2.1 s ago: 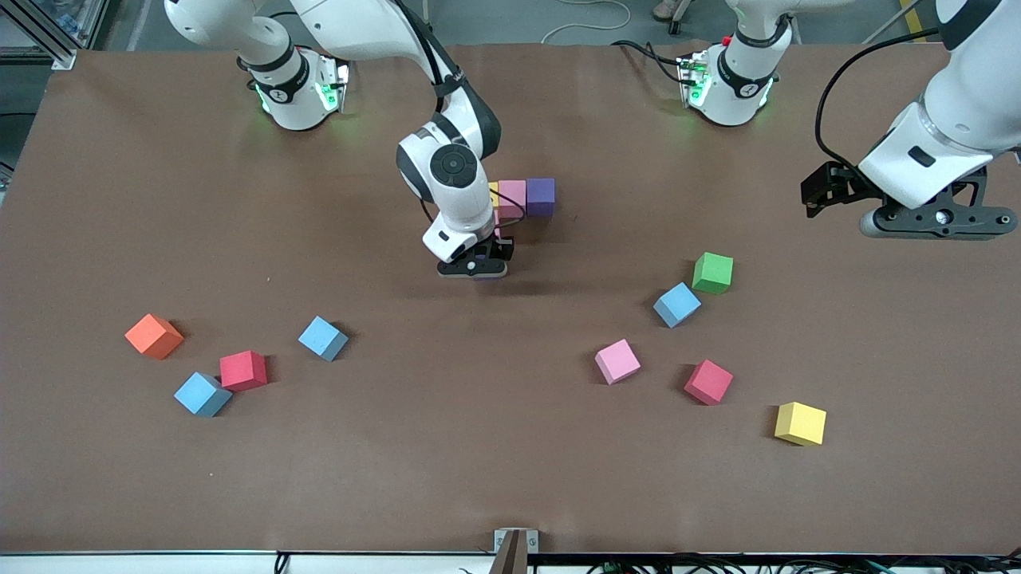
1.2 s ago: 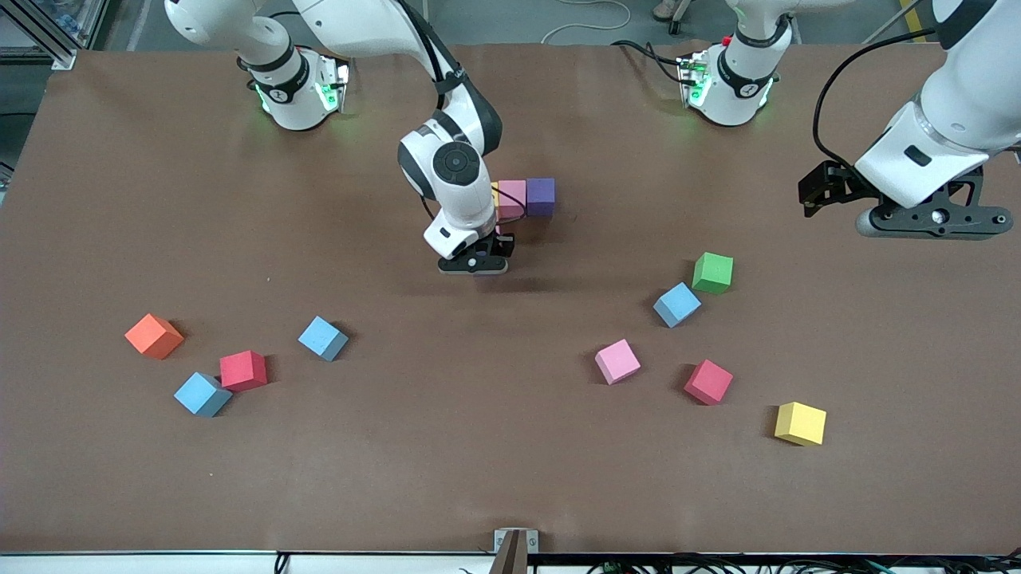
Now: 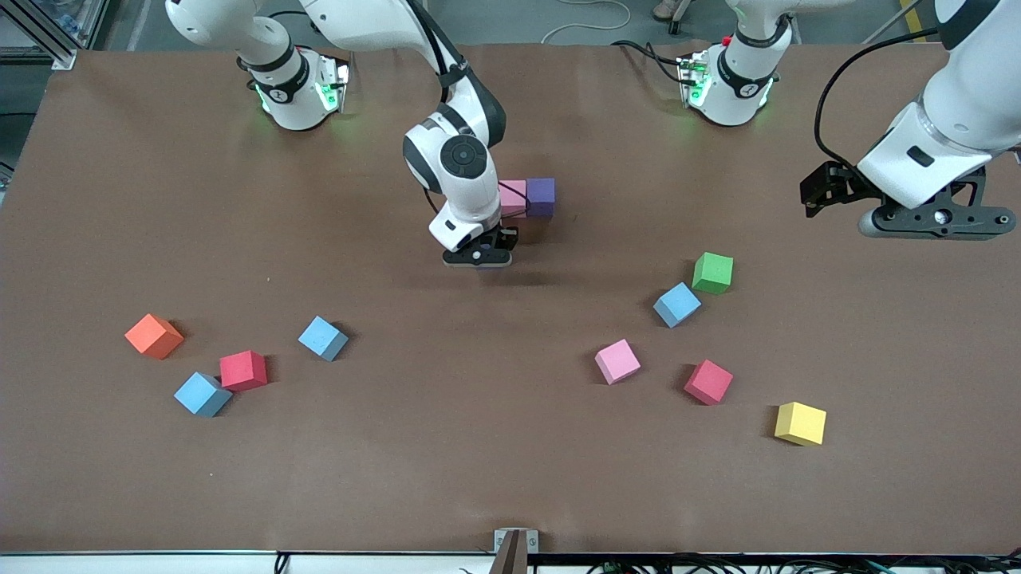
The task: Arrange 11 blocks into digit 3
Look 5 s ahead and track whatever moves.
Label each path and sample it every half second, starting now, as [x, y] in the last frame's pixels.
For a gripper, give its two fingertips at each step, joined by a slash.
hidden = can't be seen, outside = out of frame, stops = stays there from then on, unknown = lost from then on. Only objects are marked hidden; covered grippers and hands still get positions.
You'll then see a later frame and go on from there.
pink block: [617, 360] [617, 360] [617, 360] [617, 360] [617, 360] [617, 360] [617, 360] [616, 359] [592, 339] [551, 299] [528, 263]
robot's left gripper: [809, 213]/[879, 215] [797, 242]/[862, 244] [753, 355]/[807, 359] [679, 387]/[723, 376] [622, 379]/[659, 355] [597, 380]/[632, 356] [602, 380]/[638, 358] [607, 374]/[632, 359] [593, 351]/[608, 332] [554, 308]/[557, 285] [535, 272]/[533, 250]
robot's right gripper: [476, 254]/[498, 254] [476, 253]/[498, 253] [466, 250]/[504, 249] [456, 257]/[498, 258] [380, 295]/[422, 306] [306, 304]/[344, 326] [278, 321]/[315, 342] [301, 322]/[335, 343] [296, 327]/[330, 347] [305, 328]/[340, 348] [306, 331]/[340, 349]

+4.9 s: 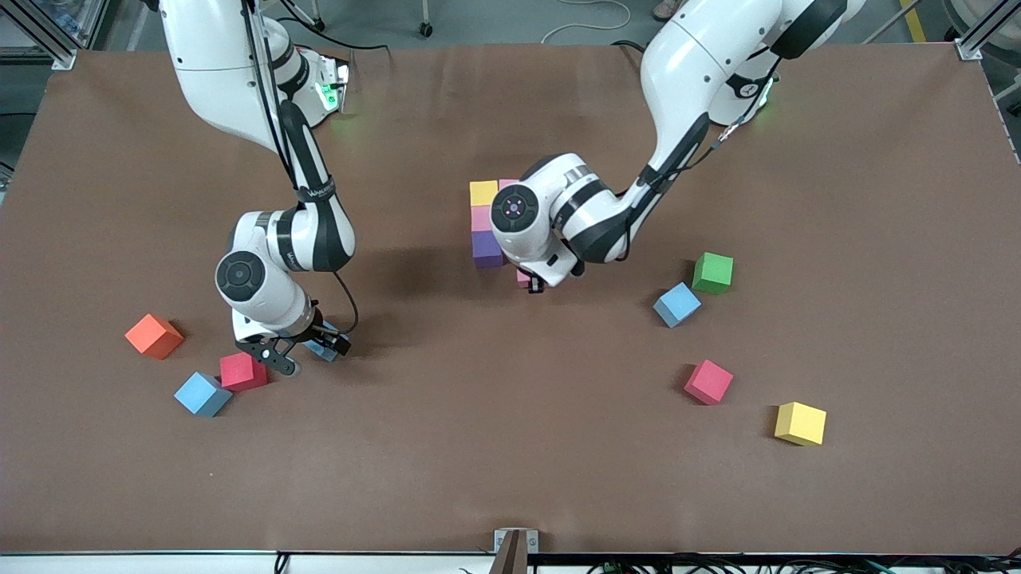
pink block: [531, 273] [524, 248] stops
blue block: [322, 338] [322, 338] [323, 339] [324, 341] [331, 340] [341, 335] [356, 333] [390, 328] [431, 313] [458, 298] [470, 288]
robot's left gripper: [539, 282]/[538, 259] [530, 251]/[530, 229] [529, 255]/[527, 234] [528, 258]/[526, 237] [525, 262]/[522, 241] [522, 260]/[520, 239] [522, 259]/[520, 238] [523, 266]/[519, 228] [530, 256]/[526, 218] [564, 262]/[567, 219] [632, 307]/[651, 264]
robot's right gripper: [306, 330]/[340, 349] [309, 332]/[338, 348] [310, 333]/[337, 348] [310, 335]/[337, 350] [315, 338]/[336, 347] [333, 332]/[356, 338] [332, 333]/[355, 338] [359, 329]/[383, 331] [423, 310]/[448, 308] [446, 297]/[471, 294] [455, 290]/[480, 288]

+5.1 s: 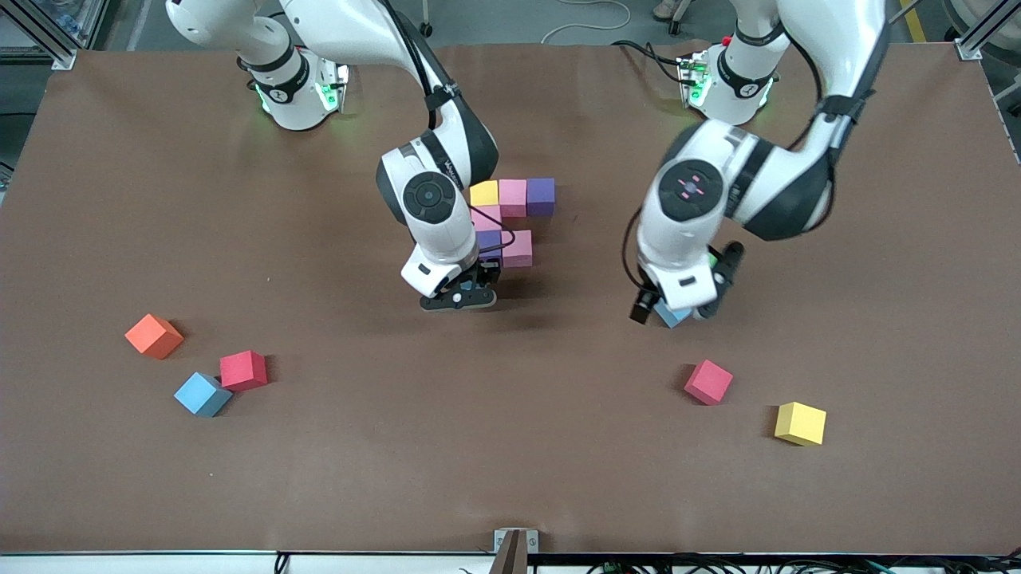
blue block: [472, 287] [480, 284] [484, 282] stops
blue block: [676, 305] [676, 305] [676, 305] [676, 305] [676, 305] [674, 305] [646, 298] [615, 285] [583, 268] [568, 263] [558, 256]
robot's left gripper: [642, 312]/[663, 270] [684, 337]/[717, 306] [686, 338]/[719, 311] [676, 334]/[709, 309] [668, 328]/[700, 303] [669, 321]/[693, 301] [650, 315]/[665, 296] [618, 299]/[625, 275] [589, 276]/[586, 251] [575, 273]/[572, 250] [565, 264]/[562, 241]
robot's right gripper: [457, 289]/[481, 287] [462, 285]/[486, 282] [471, 285]/[495, 282] [477, 284]/[500, 281] [481, 279]/[504, 277] [481, 279]/[504, 276] [478, 280]/[501, 277] [477, 279]/[500, 276] [477, 279]/[500, 276] [474, 279]/[501, 276] [464, 280]/[504, 276]

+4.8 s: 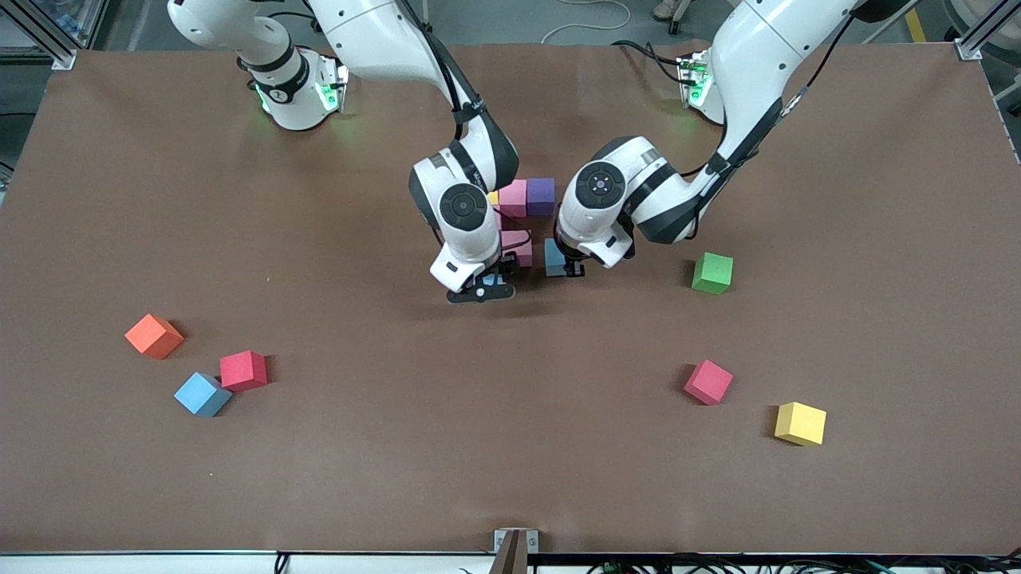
red block: [244, 370] [244, 370] [244, 370] [244, 370] [244, 370] [244, 370] [244, 371] [246, 371] [268, 370] [315, 354] [393, 325]
robot's left gripper: [568, 268]/[566, 244] [564, 264]/[562, 240] [558, 262]/[556, 239] [555, 261]/[553, 238] [556, 261]/[554, 238] [555, 262]/[553, 238] [553, 262]/[551, 238] [553, 265]/[550, 237] [551, 271]/[547, 233] [549, 271]/[547, 231] [559, 274]/[559, 232]
robot's right gripper: [464, 279]/[504, 275] [465, 283]/[505, 278] [446, 295]/[489, 292] [371, 322]/[417, 328] [264, 346]/[311, 348] [213, 362]/[258, 357] [213, 374]/[255, 364] [225, 375]/[266, 366] [242, 379]/[267, 371] [301, 361]/[325, 350] [383, 327]/[408, 321]

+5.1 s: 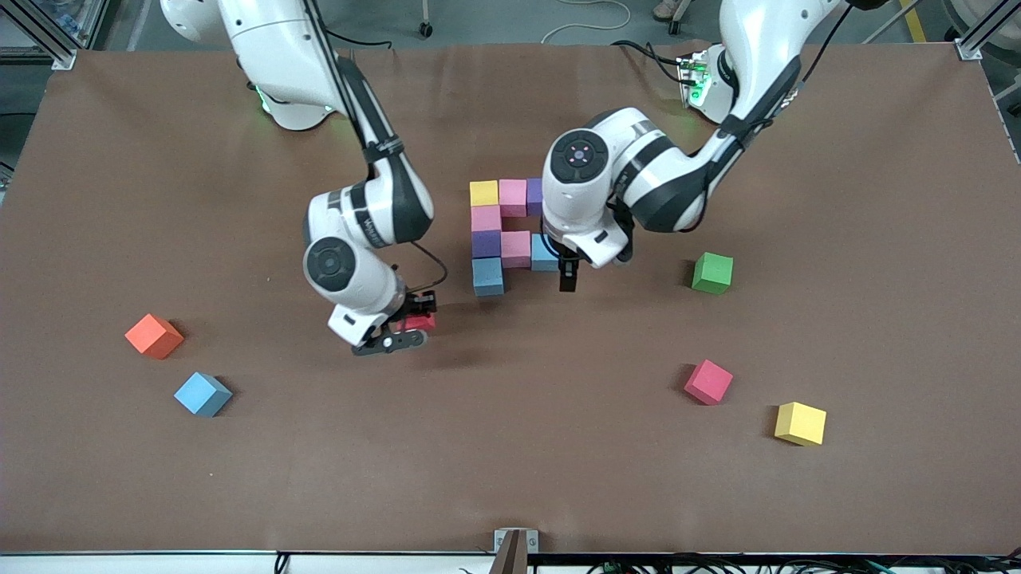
red block: [415, 317] [450, 313] [471, 315] [483, 317] [493, 310] stops
robot's left gripper: [565, 282]/[566, 239] [634, 336]/[647, 291] [733, 369]/[761, 333] [748, 404]/[778, 371] [722, 419]/[740, 380] [716, 417]/[733, 377] [712, 409]/[731, 371] [714, 407]/[734, 370] [714, 403]/[736, 366] [710, 400]/[732, 365] [707, 394]/[721, 371]
robot's right gripper: [400, 318]/[426, 313] [445, 304]/[471, 302] [457, 310]/[484, 309] [468, 315]/[494, 315] [479, 308]/[505, 307] stops

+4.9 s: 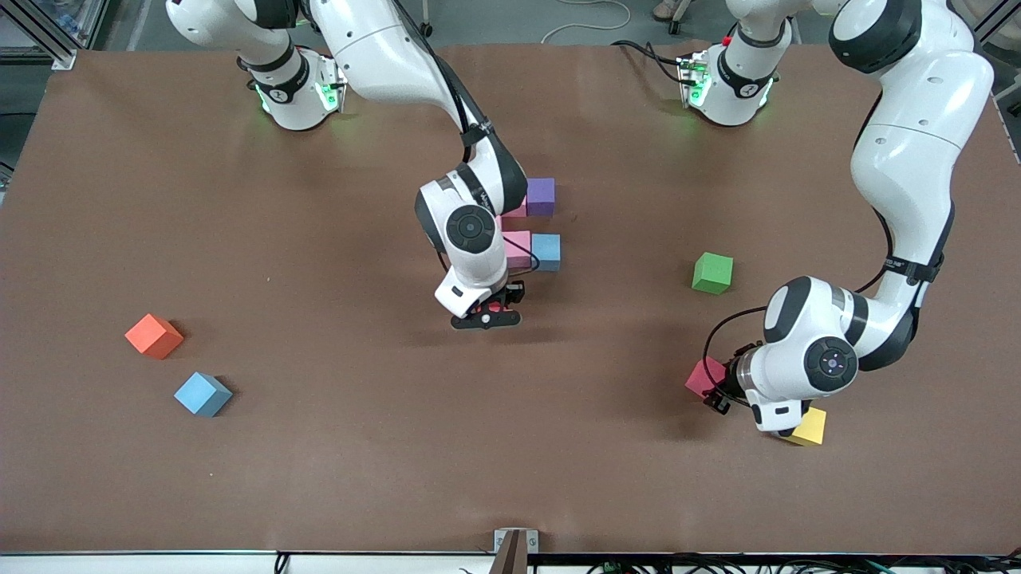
red block: [708, 378] [696, 380] [649, 369] [595, 347] [575, 336] [570, 330] [564, 322] [558, 314] [549, 312] [535, 310] [526, 310]
robot's left gripper: [708, 395]/[723, 370] [696, 396]/[710, 374] [658, 387]/[665, 362] [599, 362]/[602, 335] [578, 349]/[581, 323] [575, 342]/[578, 316] [568, 334]/[571, 308] [561, 325]/[564, 299] [555, 320]/[556, 295] [540, 321]/[539, 295] [531, 321]/[529, 296]
robot's right gripper: [479, 307]/[504, 305] [478, 306]/[503, 305] [477, 306]/[503, 305] [476, 303]/[501, 302] [476, 303]/[501, 302] [464, 303]/[503, 301] [466, 305]/[507, 302] [455, 315]/[498, 314] [344, 344]/[392, 345] [234, 341]/[286, 343] [189, 320]/[242, 327]

